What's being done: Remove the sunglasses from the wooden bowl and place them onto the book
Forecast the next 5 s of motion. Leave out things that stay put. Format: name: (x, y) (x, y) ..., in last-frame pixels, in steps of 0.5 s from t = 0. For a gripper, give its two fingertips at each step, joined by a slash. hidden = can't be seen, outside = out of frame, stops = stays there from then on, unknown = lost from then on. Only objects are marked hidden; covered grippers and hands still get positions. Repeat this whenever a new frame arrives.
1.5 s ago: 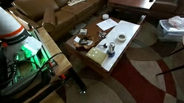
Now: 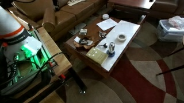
gripper: (58, 11)/(58, 7) (60, 17)/(59, 12) (65, 22)/(64, 16) (70, 30)/(68, 26) (71, 31)/(69, 27) (75, 32)/(73, 27) (76, 32)/(74, 28) (77, 35)/(74, 31) (80, 38)/(77, 34) (83, 39)/(80, 36) (82, 39)/(81, 38)

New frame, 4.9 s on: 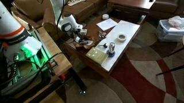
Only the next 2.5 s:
black sunglasses: (83, 41) (87, 41) (91, 41) (95, 42) (95, 50) (94, 52)
gripper: (82, 39)/(81, 38) (83, 36)/(83, 36) (88, 33)/(87, 33) (94, 41)/(93, 40) (93, 50)/(93, 49) (95, 51)/(96, 49)

